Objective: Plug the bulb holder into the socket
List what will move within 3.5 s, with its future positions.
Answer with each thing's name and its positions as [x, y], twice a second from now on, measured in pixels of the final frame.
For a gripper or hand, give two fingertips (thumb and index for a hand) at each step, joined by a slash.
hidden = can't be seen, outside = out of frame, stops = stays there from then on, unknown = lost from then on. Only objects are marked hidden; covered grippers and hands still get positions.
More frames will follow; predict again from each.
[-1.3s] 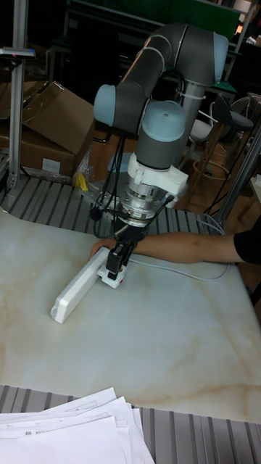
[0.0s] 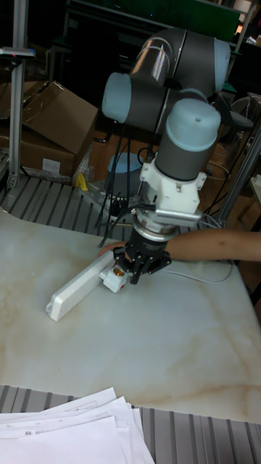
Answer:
white power strip: [84, 283] [86, 283] [89, 282] [91, 282] [96, 280] [100, 279] stops
white bulb holder with red switch: [115, 279] [115, 280] [116, 281] [117, 282] [118, 283] stops
black two-finger gripper: [132, 283]/[135, 284] [126, 291]/[130, 291] [121, 298]/[124, 298] [121, 299]/[124, 299] [127, 294]/[130, 294] [133, 289]/[136, 289] [131, 288]/[134, 288] [130, 286]/[133, 287]
human hand: [122, 259]/[98, 257] [126, 262]/[103, 257] [129, 264]/[108, 257] [134, 267]/[116, 256] [143, 269]/[130, 256] [152, 272]/[145, 256] [153, 274]/[147, 256] [154, 276]/[150, 257]

